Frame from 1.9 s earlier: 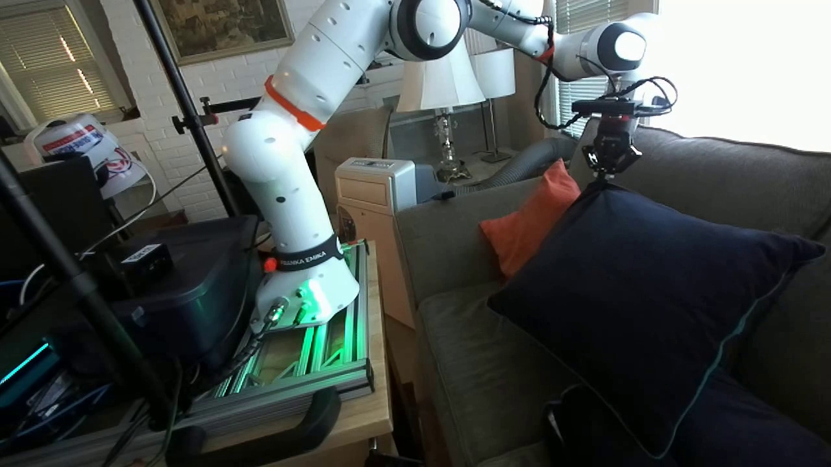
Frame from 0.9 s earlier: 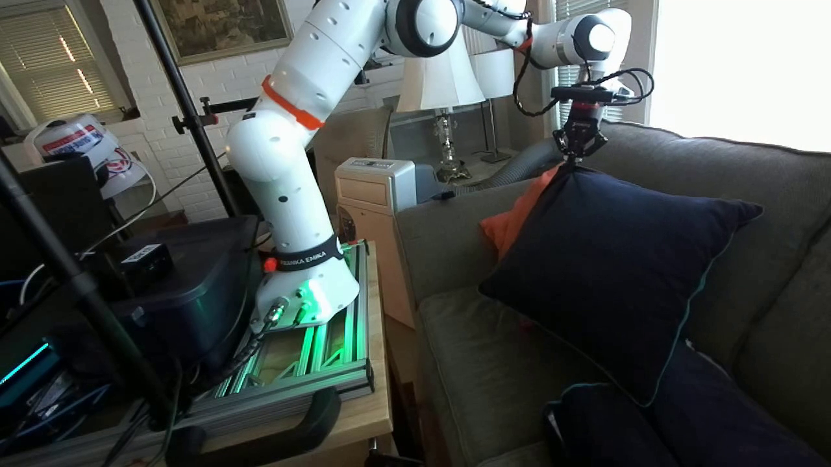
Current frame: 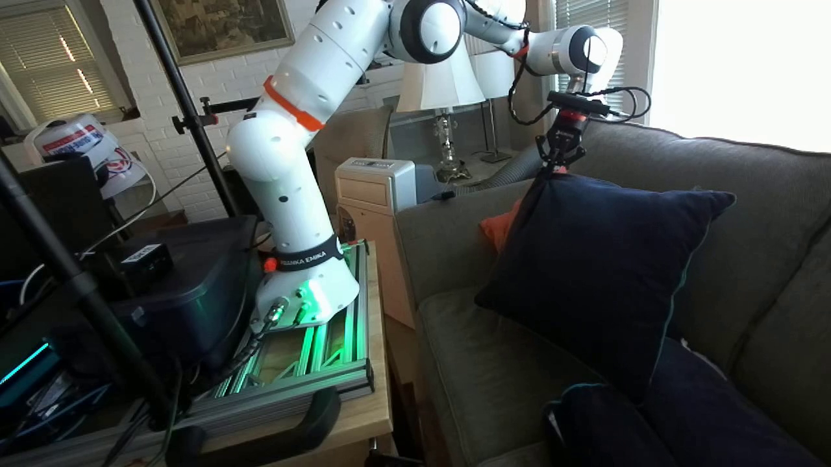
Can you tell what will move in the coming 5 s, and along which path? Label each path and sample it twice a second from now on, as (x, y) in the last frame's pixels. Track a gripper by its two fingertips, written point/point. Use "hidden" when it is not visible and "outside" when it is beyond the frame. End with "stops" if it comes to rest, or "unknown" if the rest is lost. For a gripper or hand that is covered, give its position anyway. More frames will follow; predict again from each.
navy blue pillow: (601, 270) (603, 274) (605, 279) (608, 280) (608, 280) (607, 281) (606, 281) (604, 281) (587, 271) (570, 260) (557, 252)
gripper: (548, 179)/(546, 178) (569, 188)/(549, 182) (623, 199)/(585, 194) (637, 210)/(598, 204) (644, 210)/(604, 203) (635, 209)/(597, 206) (625, 215)/(594, 216) (603, 220)/(592, 218) (570, 207)/(567, 206) (551, 188)/(548, 187) (536, 181)/(533, 179)

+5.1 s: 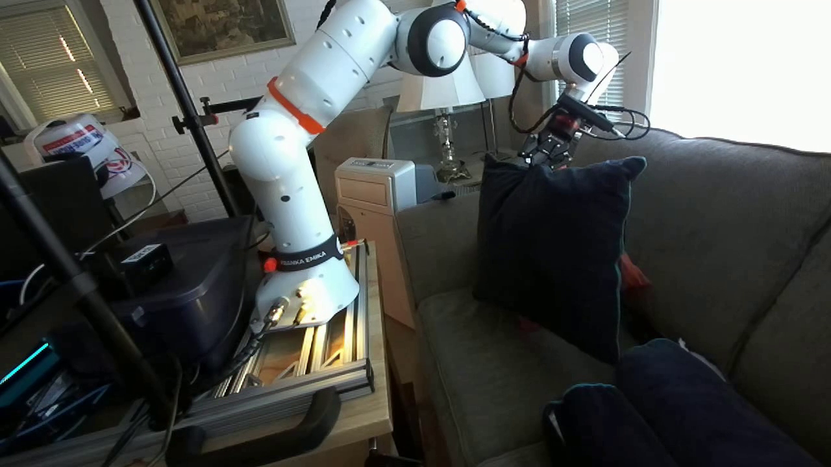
navy blue pillow: (554, 250) (546, 244) (543, 250) (541, 252) (547, 257) (545, 280) (493, 383) stops
gripper: (534, 180)/(531, 178) (522, 181)/(520, 179) (519, 190)/(516, 189) (534, 196)/(514, 188) (564, 192)/(533, 183) (590, 178)/(557, 172) (608, 168)/(574, 165) (625, 177)/(591, 177) (626, 196)/(592, 195) (608, 230)/(576, 224) (603, 239)/(572, 232)

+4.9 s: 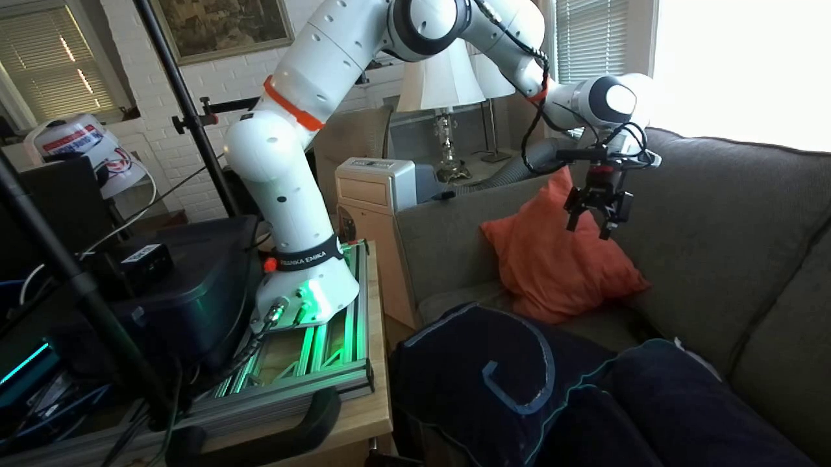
gripper: (603, 239)/(572, 232) (596, 249)/(572, 244) (581, 274)/(567, 267) (584, 296)/(565, 286) (586, 302)/(570, 292) (591, 320)/(574, 305) (594, 322)/(575, 309) (590, 337)/(571, 321) (579, 346)/(561, 331) (570, 340)/(564, 334) (568, 303)/(567, 302)

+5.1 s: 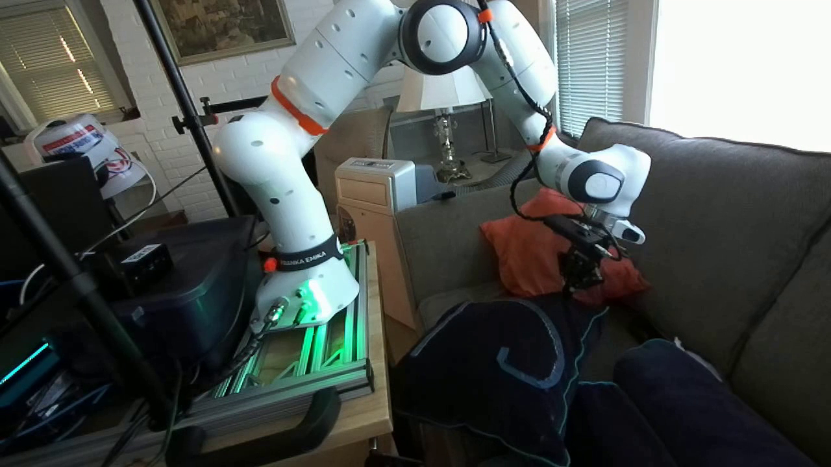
navy blue pillow: (499, 371) (508, 352) (532, 324) (562, 304) (572, 288) (578, 269) (578, 247) (558, 251) (542, 251) (545, 238) (539, 227)
gripper: (566, 299)/(565, 298) (557, 273)/(556, 273) (568, 233)/(567, 232) (562, 213)/(561, 213) (565, 200)/(564, 200) (571, 178)/(570, 177) (570, 154)/(568, 154) (540, 167)/(539, 167) (527, 171)/(526, 171) (520, 152)/(519, 152) (517, 143)/(516, 142)

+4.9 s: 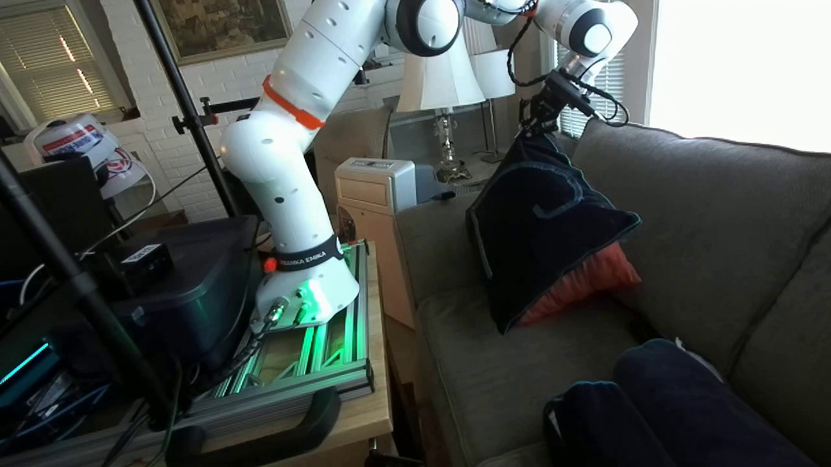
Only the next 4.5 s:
navy blue pillow: (539, 224) (541, 244) (546, 256) stops
gripper: (518, 142)/(517, 141) (516, 157)/(511, 153) (534, 167)/(514, 154) (554, 164)/(528, 151) (574, 146)/(545, 136) (606, 138)/(574, 132) (628, 138)/(596, 135) (638, 146)/(609, 143) (635, 134)/(606, 131) (633, 133)/(605, 130)

